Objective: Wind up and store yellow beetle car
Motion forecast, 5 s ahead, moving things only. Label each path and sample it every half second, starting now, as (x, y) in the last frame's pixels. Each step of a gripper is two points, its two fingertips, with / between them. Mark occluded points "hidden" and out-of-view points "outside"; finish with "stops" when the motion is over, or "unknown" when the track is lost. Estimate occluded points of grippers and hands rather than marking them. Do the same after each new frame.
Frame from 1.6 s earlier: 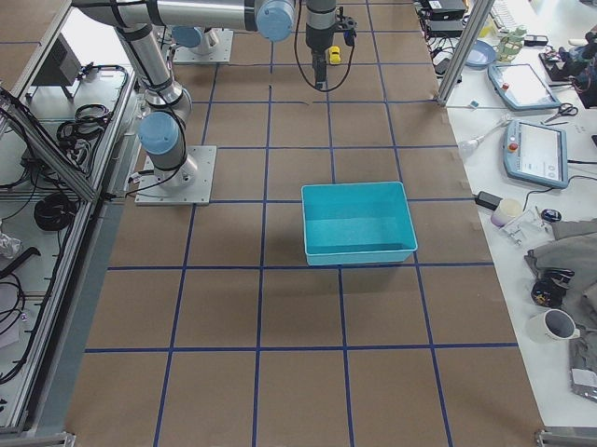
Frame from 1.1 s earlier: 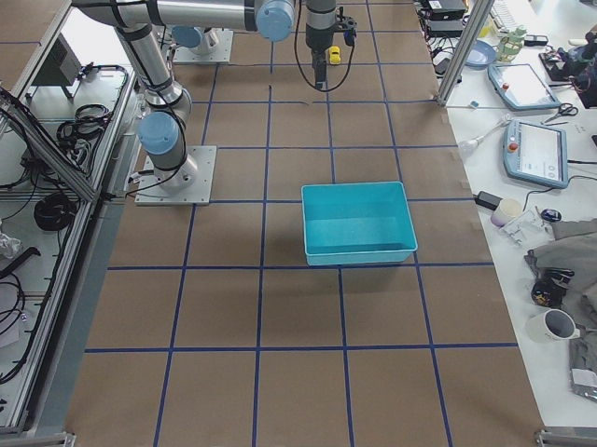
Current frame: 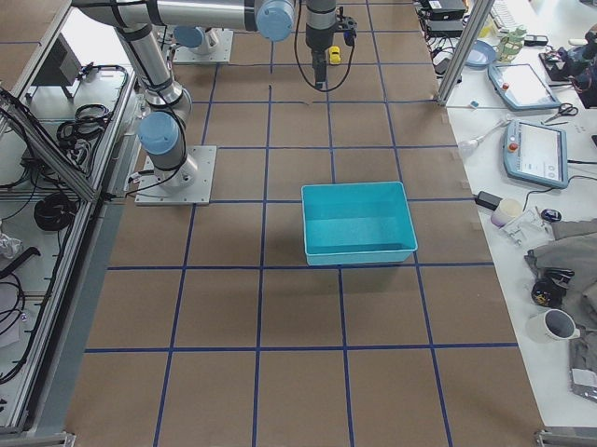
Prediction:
robot's left gripper: outside outside outside outside outside (328, 11)/(311, 17) (342, 27)/(323, 29) (346, 41)/(326, 40) (344, 47)/(325, 47) (345, 52)/(326, 52) (343, 53)/(328, 54)

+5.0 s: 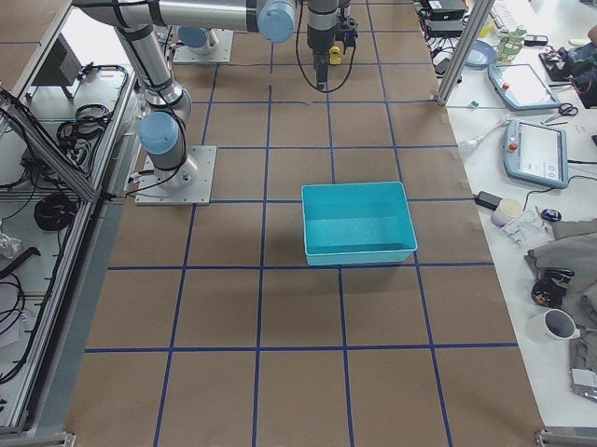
yellow toy beetle car: (334, 56) (335, 55) (336, 52) (335, 46) (334, 39) (335, 50) (335, 70) (337, 98) (338, 136) (340, 173) (340, 182)
robot's left gripper: (342, 53)/(328, 54) (341, 54)/(329, 54) (339, 50)/(330, 50) (338, 42)/(330, 42) (338, 36)/(329, 36) (339, 34)/(329, 34) (343, 31)/(328, 31) (346, 27)/(330, 29) (341, 7)/(327, 13) outside/(325, 4) outside
robot's right gripper: (317, 70)/(320, 89) (317, 70)/(320, 89) (316, 70)/(319, 89) (316, 70)/(319, 89) (316, 70)/(319, 89) (316, 70)/(319, 89) (316, 70)/(319, 90) (316, 70)/(319, 90) (317, 71)/(319, 90) (318, 76)/(321, 95) (325, 94)/(338, 113)

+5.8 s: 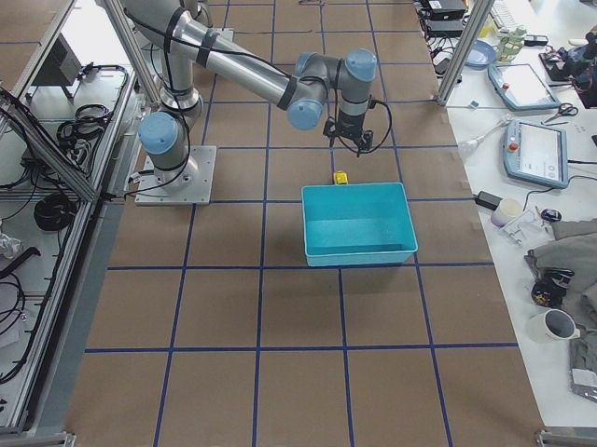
yellow toy beetle car: (340, 182) (340, 182) (340, 182) (342, 181) (346, 179) (350, 174) (358, 145) (364, 152) (361, 180) (358, 209) (353, 224)
robot's right gripper: (332, 145)/(357, 155) (328, 167)/(353, 170) (324, 176)/(348, 178) (324, 179)/(347, 181) (330, 183)/(344, 184) (344, 175)/(356, 175) (351, 144)/(364, 145) (356, 153)/(370, 155) (349, 195)/(364, 198) (348, 217)/(362, 219) (348, 219)/(362, 221)

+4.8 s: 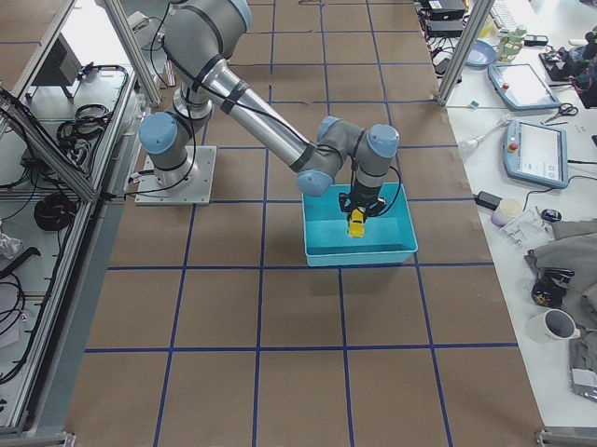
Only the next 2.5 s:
robot's right gripper: (348, 219)/(362, 221) (344, 216)/(368, 219) (342, 193)/(371, 202) (338, 154)/(353, 174) (341, 111)/(338, 131) (339, 76)/(331, 96)

